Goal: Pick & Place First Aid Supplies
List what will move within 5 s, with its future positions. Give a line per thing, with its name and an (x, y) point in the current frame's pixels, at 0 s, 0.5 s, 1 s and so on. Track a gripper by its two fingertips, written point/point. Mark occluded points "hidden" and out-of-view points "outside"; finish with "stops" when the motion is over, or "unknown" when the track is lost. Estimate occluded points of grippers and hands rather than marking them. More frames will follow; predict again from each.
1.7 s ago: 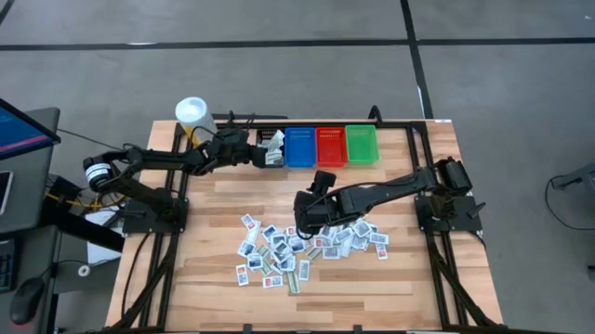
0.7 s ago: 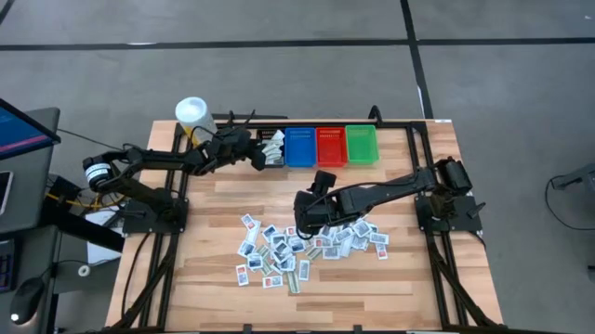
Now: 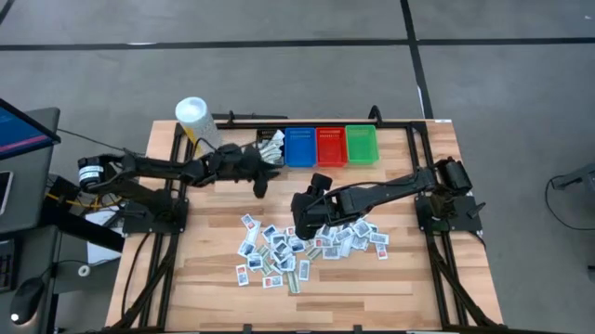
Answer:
robot's left gripper: (278, 168)/(280, 174) (281, 201)/(280, 208) (277, 211)/(276, 219) stops
robot's right gripper: (298, 206)/(302, 195) (293, 206)/(297, 196) (303, 215)/(307, 205) (304, 222)/(309, 213) (301, 213)/(306, 206) (298, 224)/(302, 218) (299, 225)/(302, 222) (303, 224)/(303, 224) (307, 216)/(307, 215) (306, 218)/(309, 213) (307, 221)/(311, 215)

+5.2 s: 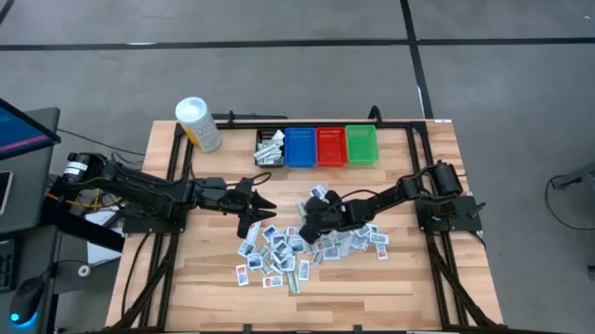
long green-white sachet: (304, 212) (307, 214) (308, 205) (307, 181) (300, 165) (288, 164) (285, 167) stops
robot's left gripper: (276, 207)/(276, 214) (276, 207)/(276, 214) (277, 206)/(276, 213) (277, 182)/(278, 186) (274, 159)/(274, 159) (278, 155)/(280, 155) (280, 159)/(282, 163) (282, 162)/(284, 165) (284, 164)/(286, 167) stops
robot's right gripper: (309, 223)/(312, 218) (311, 221)/(311, 221) (310, 205)/(310, 205) (305, 184)/(305, 184) (304, 161)/(304, 161) (287, 167)/(287, 167) (286, 169)/(286, 169) stops

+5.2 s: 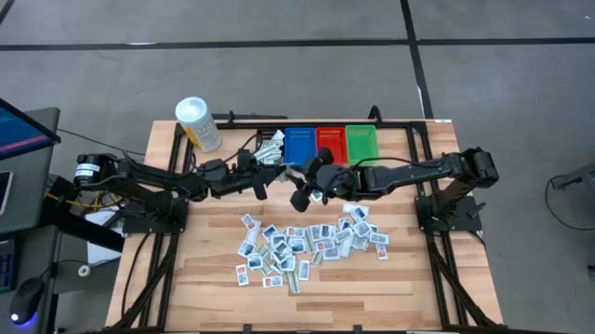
long green-white sachet: (284, 169) (284, 162) (276, 152) (274, 149) (274, 149) (274, 147) (272, 145) (269, 144) stops
robot's left gripper: (286, 167)/(286, 167) (283, 155)/(283, 156) (273, 144)/(273, 144) (271, 145)/(272, 146) (269, 144)/(271, 145) (269, 144)/(273, 145) (274, 144)/(277, 148) (280, 176)/(280, 182) (280, 202)/(278, 208) stops
robot's right gripper: (286, 176)/(291, 169) (295, 184)/(303, 172) (300, 186)/(308, 174) (297, 198)/(305, 186) (297, 202)/(304, 190) (296, 202)/(303, 190) (297, 202)/(304, 190) (308, 202)/(316, 189) (343, 220)/(351, 207) (357, 236)/(366, 224) (325, 263)/(330, 248)

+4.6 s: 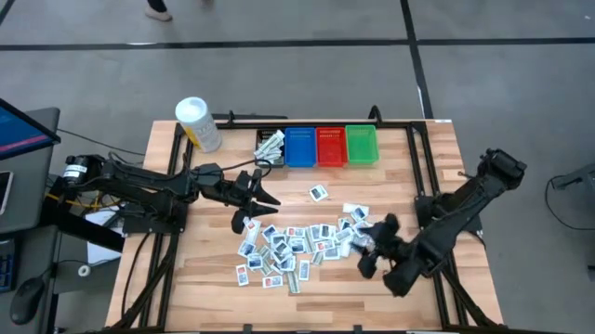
small pale sachet: (318, 257) (318, 257) (318, 257) (318, 257) (317, 258) (317, 258) (315, 255) (308, 236) (297, 220) (289, 220) (284, 210)
robot's left gripper: (280, 204)/(278, 211) (280, 206)/(277, 213) (279, 213)/(276, 219) (278, 216)/(276, 222) (278, 218)/(275, 225) (278, 218)/(275, 225) (278, 218)/(275, 225) (278, 218)/(275, 225) (278, 217)/(276, 223) (280, 209)/(277, 221) (280, 209)/(277, 221)
robot's right gripper: (348, 242)/(356, 230) (324, 266)/(328, 252) (321, 270)/(322, 255) (317, 269)/(317, 255) (317, 265)/(317, 258) (314, 262)/(314, 262) (312, 257)/(312, 257) (310, 235)/(310, 235) (297, 213)/(297, 213) (290, 216)/(290, 216) (286, 204)/(286, 204)

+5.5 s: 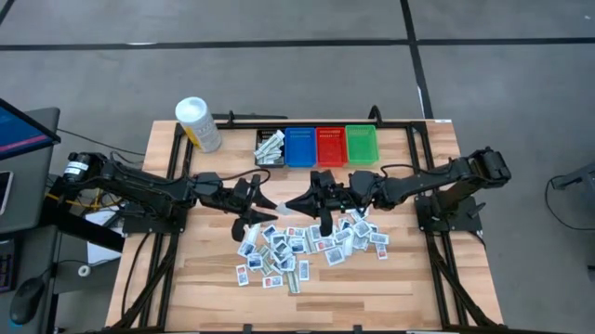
small pale sachet: (283, 209) (283, 209) (283, 208) (285, 206) (285, 205) (285, 205) (285, 205) (283, 175) (260, 147) (264, 148) (266, 150)
robot's left gripper: (280, 209)/(278, 217) (279, 211)/(279, 212) (279, 209)/(279, 209) (280, 208)/(280, 208) (280, 208)/(280, 208) (280, 208)/(280, 208) (280, 208)/(280, 208) (277, 180)/(277, 180) (262, 143)/(262, 143) (261, 138)/(261, 139) (264, 140)/(267, 143)
robot's right gripper: (286, 202)/(286, 202) (286, 202)/(286, 202) (286, 203)/(286, 201) (287, 210)/(286, 197) (286, 203)/(287, 191) (291, 193)/(292, 183) (301, 194)/(301, 184) (305, 216)/(305, 207) (308, 214)/(309, 207) (308, 207)/(309, 200) (308, 207)/(309, 200)

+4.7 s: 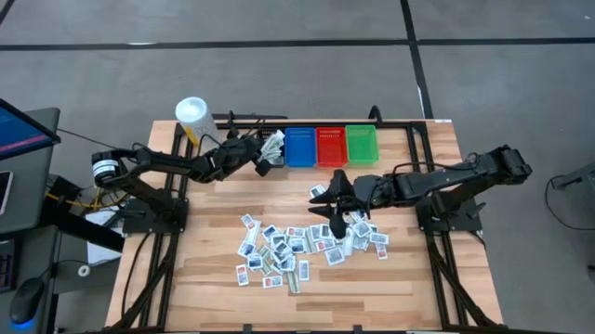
robot's left gripper: (264, 141)/(265, 142) (266, 140)/(269, 143) (259, 128)/(261, 129) (257, 108)/(258, 109) (268, 107)/(269, 108) (276, 112)/(276, 115) (279, 122)/(279, 125) (280, 121)/(280, 124) (275, 102)/(276, 105) (274, 143)/(276, 146) (276, 224)/(276, 226)
robot's right gripper: (308, 207)/(309, 200) (308, 207)/(309, 200) (307, 206)/(309, 199) (304, 206)/(306, 200) (303, 209)/(305, 202) (304, 206)/(306, 200) (305, 205)/(307, 198) (305, 203)/(307, 197) (304, 203)/(306, 197) (311, 228)/(312, 221) (326, 250)/(328, 243)

